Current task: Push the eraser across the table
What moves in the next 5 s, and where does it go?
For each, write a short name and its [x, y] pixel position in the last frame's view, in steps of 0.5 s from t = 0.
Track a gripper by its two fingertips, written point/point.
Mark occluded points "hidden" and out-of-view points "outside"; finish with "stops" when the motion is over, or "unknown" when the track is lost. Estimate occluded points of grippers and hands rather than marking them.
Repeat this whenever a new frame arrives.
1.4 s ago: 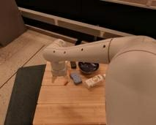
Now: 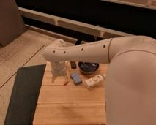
robot's right gripper: [54, 82]/[69, 81] [55, 82]/[69, 81] [60, 82]/[64, 82] [68, 73]/[69, 73] [72, 71]/[73, 71] [70, 69]/[71, 69] [69, 68]/[70, 67] [72, 68]/[73, 68] [74, 65]/[74, 65] [74, 68]/[75, 68] [74, 69]/[74, 69]

